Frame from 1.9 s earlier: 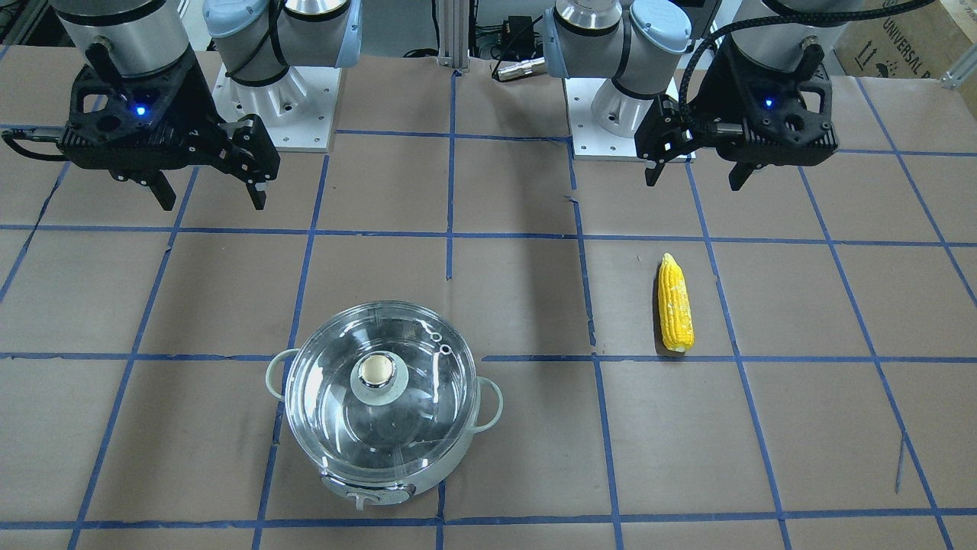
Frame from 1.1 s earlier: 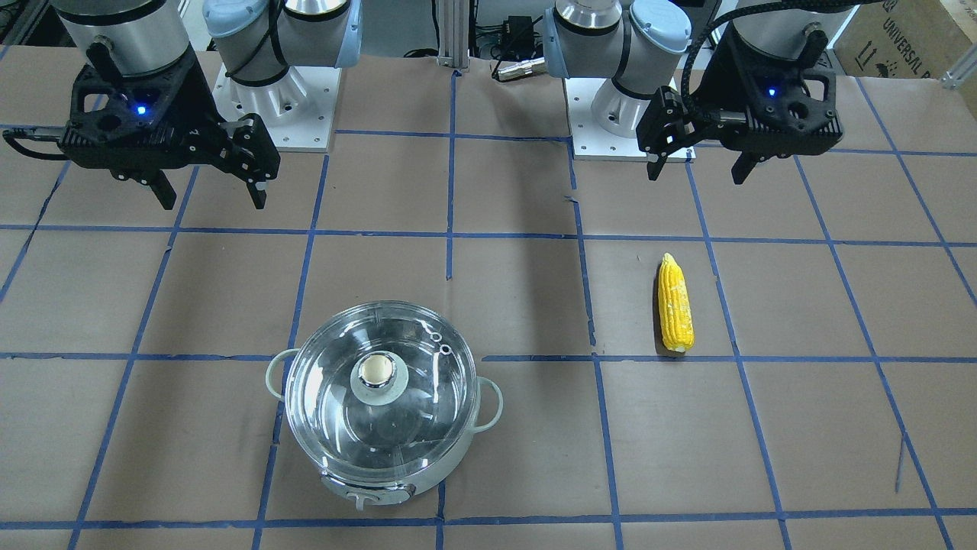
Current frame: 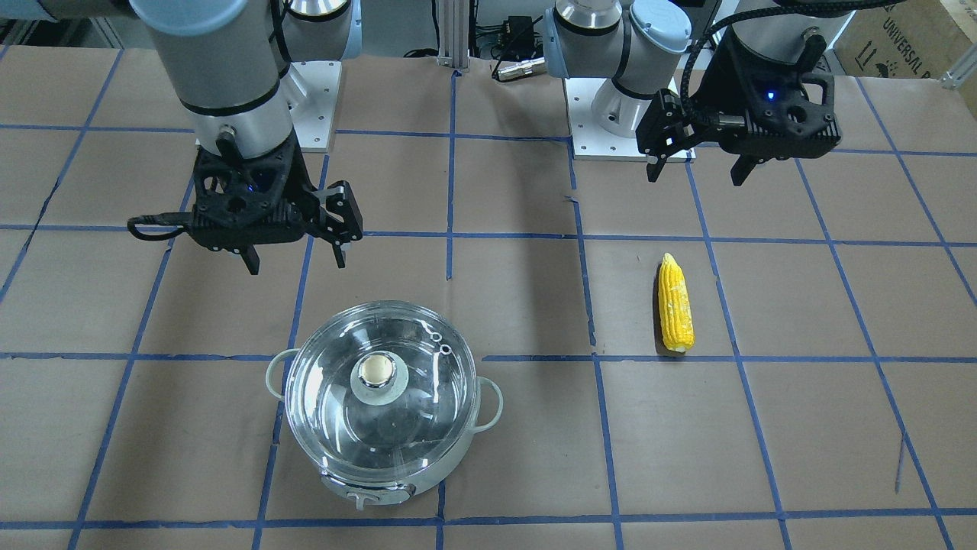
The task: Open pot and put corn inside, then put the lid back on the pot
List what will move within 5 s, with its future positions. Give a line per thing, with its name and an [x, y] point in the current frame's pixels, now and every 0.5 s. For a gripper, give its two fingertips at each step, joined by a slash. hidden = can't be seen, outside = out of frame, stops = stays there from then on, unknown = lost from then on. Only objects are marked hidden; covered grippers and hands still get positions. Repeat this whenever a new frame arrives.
glass pot lid: [380, 388] [380, 388] [380, 388] [380, 388] [380, 388] [380, 388] [380, 388] [379, 387] [377, 385] [326, 369] [243, 356]
robot's left gripper: [730, 180]/[653, 177] [729, 181]/[652, 178] [728, 181]/[652, 177] [727, 181]/[651, 177] [727, 181]/[651, 177] [727, 181]/[651, 177] [727, 182]/[650, 178] [726, 182]/[650, 178] [727, 181]/[651, 177] [727, 179]/[651, 175] [717, 213]/[646, 208]
robot's right gripper: [335, 266]/[256, 270] [379, 315]/[306, 324] [400, 328]/[329, 339] [404, 341]/[335, 352] [406, 351]/[338, 362] [408, 364]/[340, 375] [407, 367]/[343, 378] [400, 377]/[353, 385] [391, 375]/[352, 382] [359, 364]/[318, 372] [210, 319]/[156, 327]

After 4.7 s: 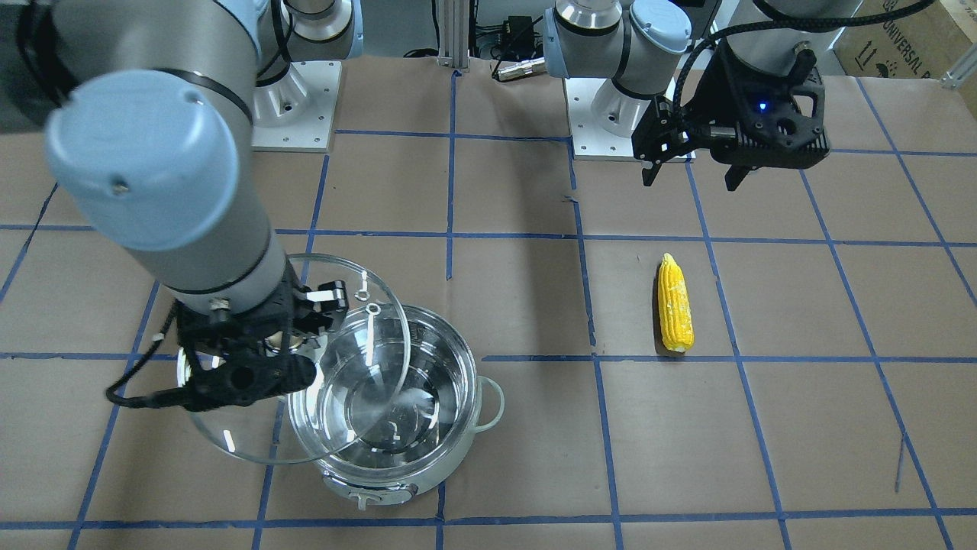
glass pot lid: [295, 359] [204, 353] [114, 347] [36, 345] [32, 361] [28, 378] [18, 406] [36, 415] [49, 416] stops
yellow corn cob: [673, 304] [673, 304] [673, 304] [673, 304] [673, 305] [673, 305] [627, 315] [547, 330] [482, 352] [436, 377] [390, 402]
robot's left gripper: [724, 185]/[649, 181] [722, 237]/[654, 230] [724, 289]/[668, 281] [698, 317]/[648, 309] [698, 318]/[657, 313] [686, 319]/[664, 316] [651, 327]/[626, 325] [565, 340]/[536, 337] [463, 378]/[444, 375] [414, 410]/[395, 407] [431, 412]/[374, 403]
robot's right gripper: [307, 342]/[260, 351] [150, 306]/[92, 312] [76, 304]/[17, 307] [23, 320]/outside [25, 347]/outside [23, 353]/outside [6, 383]/outside [40, 389]/outside stops

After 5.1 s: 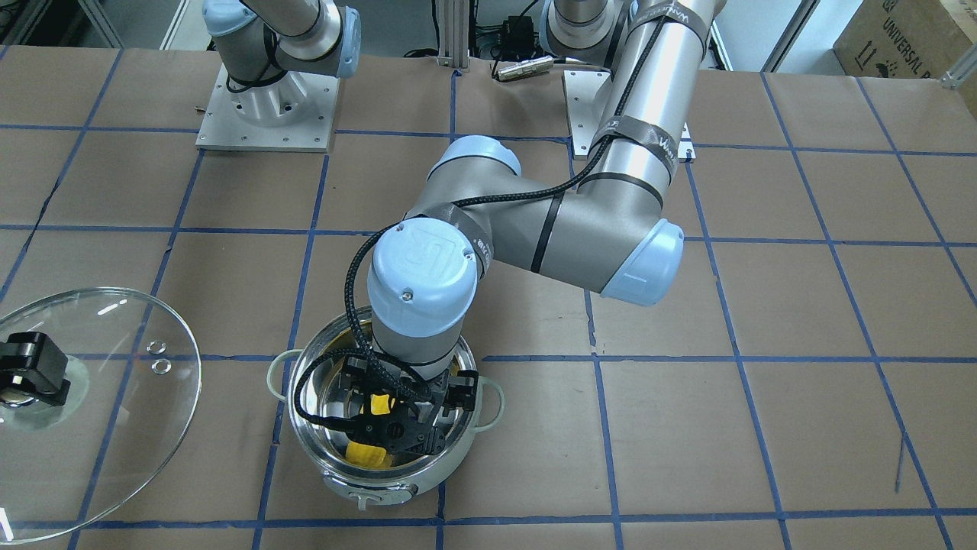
glass pot lid: [50, 416] [130, 426] [209, 437] [265, 431] [309, 421] [320, 402] [337, 398] [354, 396] [366, 395] [372, 394] [375, 393]
robot's left gripper: [447, 409]/[378, 397] [575, 376]/[503, 366] [671, 263]/[599, 254] [702, 195]/[625, 189] stops
robot's right gripper: [48, 390]/outside [83, 389]/[25, 391] [205, 419]/[153, 420] [288, 428]/[239, 428] [323, 410]/[276, 411] [331, 389]/[287, 390] [337, 384]/[295, 384] [369, 382]/[327, 381] [378, 383]/[338, 382] [390, 384]/[350, 384] [395, 386]/[357, 386]

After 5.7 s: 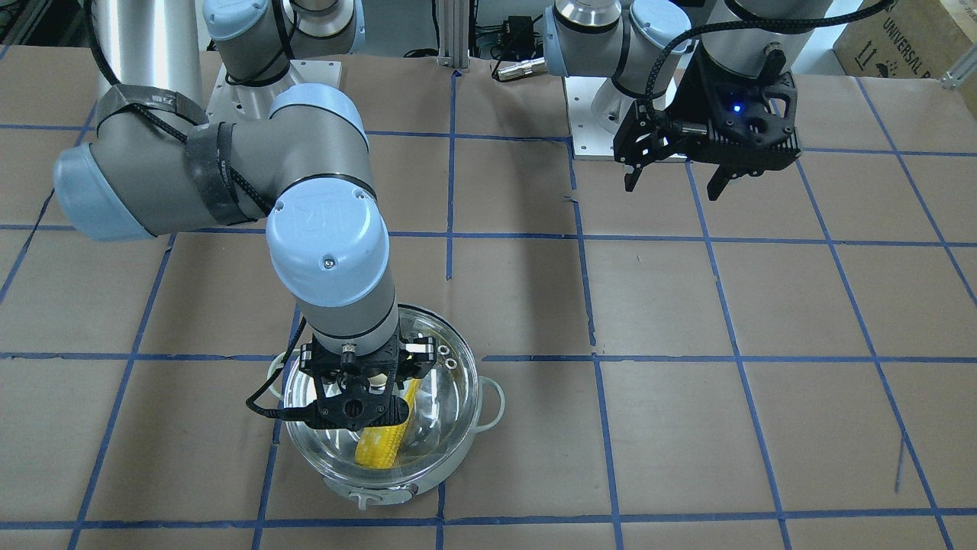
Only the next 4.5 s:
robot's right gripper: [391, 385]/[353, 386] [389, 381]/[351, 382] [392, 376]/[349, 377] [397, 380]/[334, 381] [313, 400]/[235, 405] [273, 307]/[187, 318] [288, 215]/[199, 226] [288, 181]/[203, 190] [293, 169]/[212, 176] [293, 168]/[213, 175]

